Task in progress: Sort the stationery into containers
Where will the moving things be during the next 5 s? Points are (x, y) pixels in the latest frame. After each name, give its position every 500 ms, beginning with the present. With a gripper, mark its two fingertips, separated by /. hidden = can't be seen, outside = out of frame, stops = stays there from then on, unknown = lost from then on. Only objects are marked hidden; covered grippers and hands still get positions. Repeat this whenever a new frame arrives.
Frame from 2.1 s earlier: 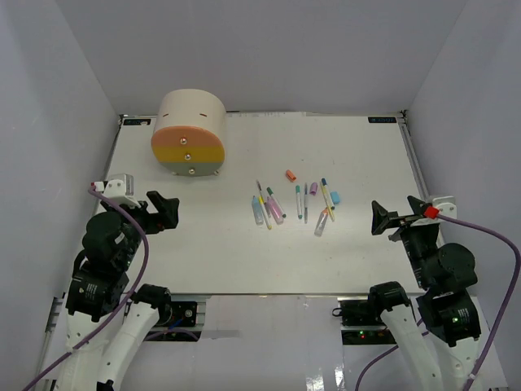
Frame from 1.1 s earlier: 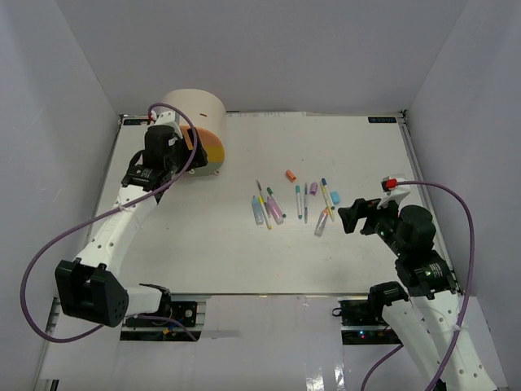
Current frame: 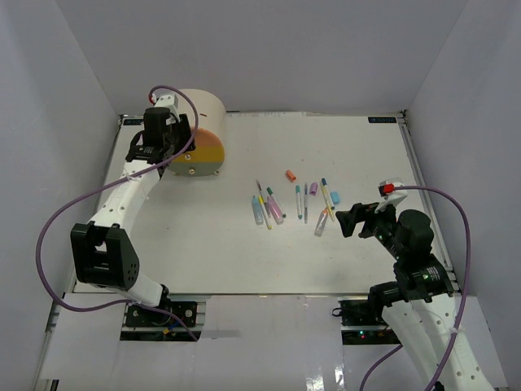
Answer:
orange drawer: (187, 137) (187, 138) (186, 144) (183, 152) stops
robot's left gripper: (178, 141)/(192, 139) (182, 140)/(188, 140) (178, 152)/(184, 151) (178, 168)/(184, 167) (178, 171)/(185, 170) (177, 171)/(186, 170) (174, 169)/(188, 167) (174, 168)/(188, 166) (171, 159)/(187, 157) (167, 163)/(189, 160) (166, 190)/(192, 187)
robot's right gripper: (336, 212)/(361, 205) (336, 213)/(360, 206) (336, 213)/(361, 206) (335, 215)/(359, 207) (335, 215)/(359, 207) (335, 215)/(359, 207) (335, 215)/(359, 207) (334, 216)/(358, 207) (334, 216)/(358, 207) (331, 217)/(355, 209) (313, 222)/(337, 214)

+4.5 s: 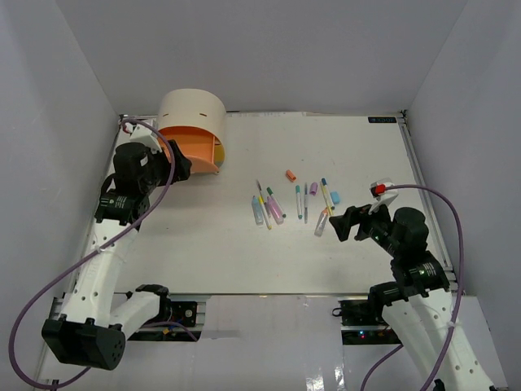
blue-capped white marker: (328, 194) (328, 194) (328, 194) (328, 194) (328, 194) (327, 193) (328, 192) (300, 177) (277, 166) (269, 165) (252, 159)
robot's left gripper: (167, 165)/(190, 161) (167, 194)/(193, 191) (180, 201)/(203, 198) (190, 211)/(211, 208) (190, 209)/(211, 207) (190, 209)/(211, 207) (191, 210)/(212, 207) (202, 176)/(220, 173) (254, 159)/(272, 154) (272, 153)/(274, 152) (249, 139)/(252, 138)
robot's right gripper: (330, 217)/(353, 209) (312, 224)/(335, 215) (322, 203)/(331, 202) (329, 200)/(334, 199) (329, 199)/(332, 199) (330, 201)/(335, 200) (331, 199)/(334, 199) (316, 181)/(319, 180) (278, 179)/(280, 178) (274, 179)/(276, 178) (270, 186)/(289, 174)

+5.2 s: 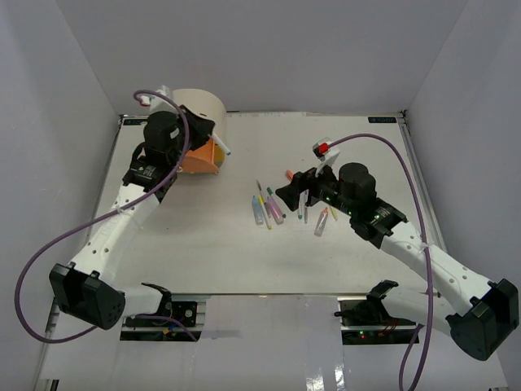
blue-capped white marker: (216, 139) (192, 139) (187, 146) hidden hidden hidden hidden hidden hidden hidden hidden
teal-capped white marker: (299, 202) hidden hidden hidden hidden hidden (283, 166) (273, 167) (267, 167) (200, 140) hidden
robot's left gripper: (211, 124)/(214, 122) (168, 123)/(170, 121) (167, 132)/(178, 121) (158, 137)/(178, 121) (150, 147)/(176, 136) (162, 155)/(186, 146) (229, 159)/(250, 154) (271, 161)/(281, 158) (271, 153)/(274, 152) (190, 124)/(192, 123) (174, 128)/(180, 123)
robot's right gripper: (276, 190)/(298, 177) (284, 202)/(307, 190) (291, 205)/(315, 195) (293, 208)/(313, 202) (292, 212)/(302, 209) (296, 210)/(298, 209) (293, 188)/(296, 187) (279, 183)/(281, 181) (271, 190)/(286, 177) (276, 200)/(295, 186) (276, 206)/(296, 193)

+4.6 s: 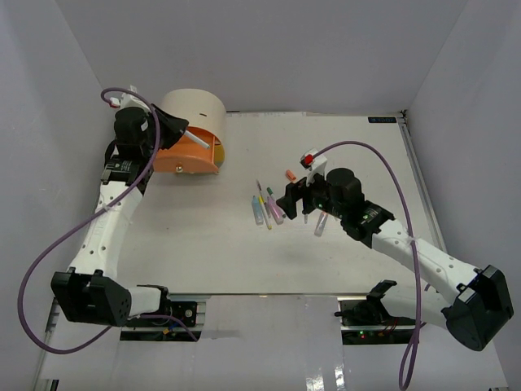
green-capped white marker: (276, 202) (276, 202) (276, 202) (276, 202) (277, 202) (278, 193) (276, 172) (271, 170) (267, 164) (236, 147) (187, 141)
robot's left gripper: (184, 123)/(187, 121) (174, 129)/(181, 122) (160, 138)/(179, 122) (146, 147)/(172, 136) (149, 155)/(175, 146) (171, 149)/(194, 140) (242, 156)/(265, 152) (265, 157)/(273, 155) (268, 154)/(271, 153) (217, 126)/(219, 125) (173, 129)/(175, 126)
robot's right gripper: (276, 201)/(296, 187) (276, 206)/(296, 194) (276, 210)/(295, 198) (280, 209)/(291, 203) (281, 211)/(288, 207) (288, 210)/(290, 208) (283, 185)/(285, 183) (279, 185)/(281, 183) (274, 188)/(285, 179) (276, 195)/(296, 181) (276, 202)/(296, 189)

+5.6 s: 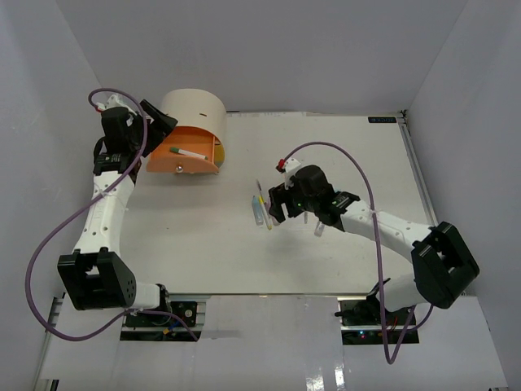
yellow-capped white marker: (265, 213) hidden hidden (265, 213) (264, 174) (267, 171) (260, 165) (206, 143) (190, 141) (192, 146) (193, 148)
robot's left gripper: (158, 137)/(175, 120) (148, 140)/(171, 127) (147, 142)/(171, 131) (162, 144)/(184, 134) (231, 150)/(251, 144) (265, 160)/(276, 157) (266, 152)/(268, 152) (188, 124)/(190, 122) (172, 128)/(177, 122) (156, 138)/(171, 122) (144, 161)/(165, 150)
robot's right gripper: (269, 212)/(286, 201) (263, 225)/(272, 219) (266, 225)/(271, 222) (272, 222)/(274, 221) (272, 189)/(274, 188) (273, 188)/(275, 187) (265, 193)/(286, 180) (280, 200)/(303, 187) (285, 209)/(308, 196) (286, 212)/(309, 199) (287, 214)/(310, 201)

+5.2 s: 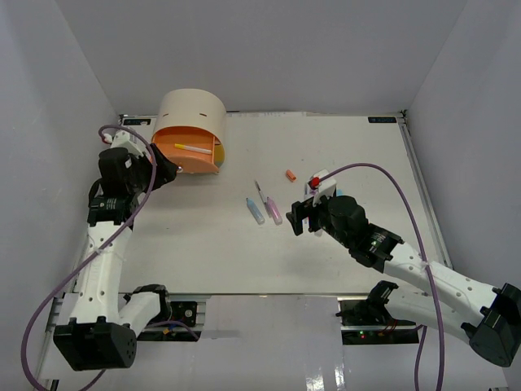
orange drawer: (184, 152) (184, 152) (184, 152) (185, 147) (187, 143) (188, 138) stops
yellow-capped white marker: (193, 148) (193, 148) (194, 148) (194, 141) (194, 134) hidden hidden hidden hidden hidden hidden
robot's left gripper: (155, 174)/(176, 165) (179, 176)/(196, 171) (178, 170)/(188, 167) (180, 160)/(186, 158) (182, 150)/(189, 148) (182, 144)/(191, 141) (179, 143)/(194, 138) (179, 168)/(193, 164) (180, 158)/(191, 156) (181, 157)/(193, 155) (183, 153)/(192, 151)
robot's right gripper: (287, 214)/(309, 201) (287, 214)/(310, 201) (289, 217)/(311, 204) (289, 217)/(311, 204) (289, 218)/(311, 205) (288, 220)/(310, 207) (287, 220)/(309, 207) (287, 224)/(308, 210) stops

